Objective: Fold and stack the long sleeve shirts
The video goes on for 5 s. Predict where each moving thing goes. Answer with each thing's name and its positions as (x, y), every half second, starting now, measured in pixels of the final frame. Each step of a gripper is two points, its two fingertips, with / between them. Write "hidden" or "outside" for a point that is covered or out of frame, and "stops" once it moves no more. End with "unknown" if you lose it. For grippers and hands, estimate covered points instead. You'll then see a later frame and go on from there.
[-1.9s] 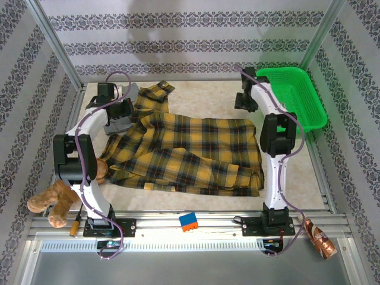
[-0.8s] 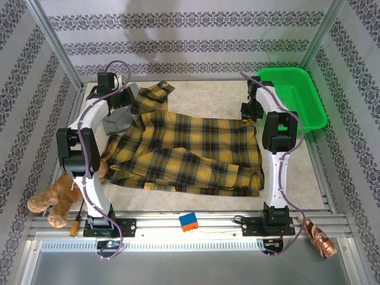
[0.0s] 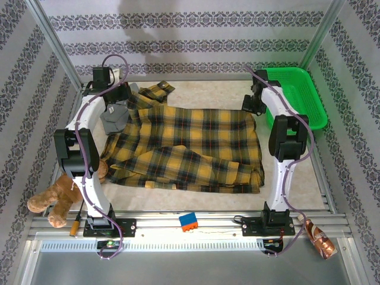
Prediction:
yellow and black plaid shirt: (182, 144) (182, 144) (182, 147) (182, 154) stops
robot's left gripper: (129, 91)/(129, 91) (132, 91)/(132, 91) (130, 109)/(130, 109) (124, 130)/(124, 130) (118, 142)/(128, 141) (114, 128)/(123, 121) (121, 124)/(128, 120) (126, 126)/(126, 126) (117, 123)/(117, 123) (109, 115)/(116, 110) (144, 74)/(153, 70)
robot's right gripper: (250, 111)/(250, 111) (251, 114)/(251, 114) (250, 129)/(250, 129) (252, 145)/(253, 145) (249, 153)/(258, 155) (242, 143)/(254, 147) (229, 147)/(240, 149) (231, 149)/(241, 152) (236, 149)/(245, 152) (230, 141)/(244, 144) (214, 122)/(233, 123)

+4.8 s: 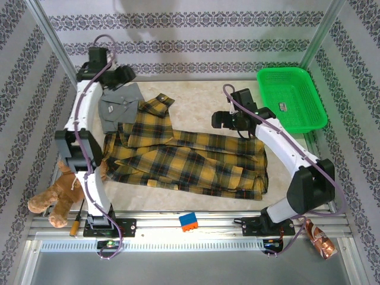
robot's left gripper: (123, 83)/(132, 77) (149, 92)/(158, 89) (154, 102)/(164, 102) (159, 104)/(160, 104) (159, 96)/(160, 96) (163, 110)/(164, 110) (149, 126)/(151, 127) (183, 115)/(185, 116) (190, 125)/(192, 126) (164, 132)/(166, 133) (161, 139)/(163, 139)
robot's right gripper: (216, 121)/(235, 123) (208, 131)/(227, 132) (208, 139)/(227, 140) (209, 141)/(228, 142) (211, 135)/(230, 137) (221, 127)/(240, 133) (221, 135)/(240, 140) (223, 138)/(241, 144) (230, 145)/(248, 152) (226, 142)/(244, 149) (224, 141)/(241, 148)

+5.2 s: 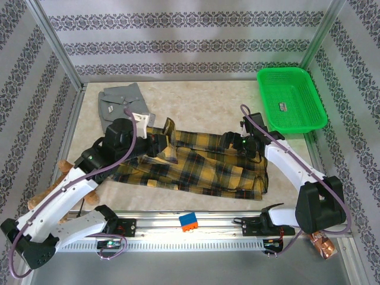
robot's left gripper: (167, 139)/(168, 139) (189, 143)/(191, 144) (206, 132)/(208, 132) (225, 132)/(229, 135) (181, 101)/(195, 99) (136, 144)/(150, 133) (135, 149)/(149, 138) (137, 152)/(150, 140) (139, 148)/(150, 137) (142, 138)/(152, 128) (145, 134)/(154, 125)
robot's right gripper: (223, 143)/(240, 150) (222, 143)/(239, 150) (222, 145)/(239, 151) (235, 146)/(252, 154) (233, 154)/(249, 161) (235, 149)/(247, 151) (236, 150)/(241, 151) (238, 145)/(238, 145) (251, 138)/(251, 138) (252, 139)/(253, 139) (255, 141)/(255, 141)

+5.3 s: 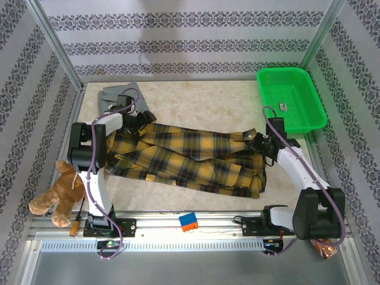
yellow and black plaid shirt: (186, 157) (186, 158) (186, 158) (186, 158) (206, 156) (225, 155) (212, 147) (191, 142) (182, 143) stops
robot's left gripper: (145, 131)/(154, 121) (146, 128)/(156, 118) (145, 97)/(155, 85) (156, 142)/(169, 139) (159, 161)/(171, 160) (193, 152)/(204, 153) (182, 123)/(193, 124) (169, 109)/(179, 110) (168, 102)/(183, 100) (133, 120)/(151, 113) (143, 196)/(158, 191)
robot's right gripper: (256, 144)/(256, 145) (255, 157)/(260, 161) (255, 144)/(267, 151) (235, 160)/(246, 162) (237, 167)/(248, 169) (241, 173)/(252, 175) (227, 175)/(238, 177) (181, 171)/(192, 174) (162, 170)/(174, 174) (199, 167)/(213, 172) (209, 193)/(221, 194)

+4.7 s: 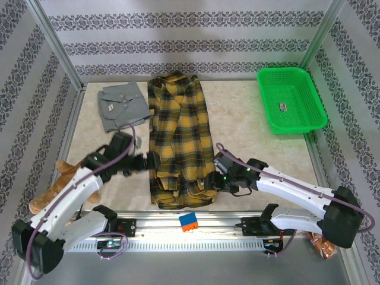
yellow and black plaid shirt: (181, 142) (181, 142) (181, 142) (181, 142) (181, 135) (180, 123) (180, 117) stops
robot's left gripper: (141, 167)/(158, 161) (146, 198)/(160, 192) (148, 200)/(158, 195) (149, 199)/(152, 198) (166, 179)/(166, 179) (155, 150)/(155, 150) (145, 139)/(145, 139) (148, 126)/(148, 126) (146, 115)/(151, 106) (143, 106)/(148, 101) (164, 147)/(167, 145)
robot's right gripper: (207, 185)/(220, 187) (207, 193)/(218, 195) (206, 193)/(214, 194) (209, 193)/(210, 193) (205, 183)/(206, 183) (208, 150)/(209, 150) (207, 125)/(207, 125) (205, 118)/(205, 118) (196, 99)/(205, 103) (215, 103)/(218, 104) (205, 136)/(205, 136)

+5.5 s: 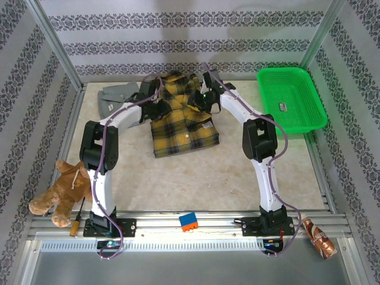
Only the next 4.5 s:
yellow and black plaid shirt: (180, 115) (180, 115) (180, 115) (180, 115) (180, 115) (186, 120) (201, 133) (215, 145) (218, 148) (219, 147)
robot's left gripper: (167, 113)/(170, 112) (161, 97)/(169, 91) (180, 142)/(187, 139) (180, 150)/(186, 148) (180, 149)/(185, 148) (179, 150)/(184, 149) (174, 150)/(180, 150) (156, 130)/(171, 126) (158, 169)/(168, 160) (174, 162)/(180, 154)
robot's right gripper: (189, 105)/(193, 107) (195, 98)/(202, 102) (201, 122)/(203, 123) (181, 99)/(187, 102) (197, 110)/(205, 113) (206, 138)/(212, 140) (206, 163)/(212, 166) (193, 173)/(203, 178) (210, 149)/(220, 150) (213, 154)/(222, 154)

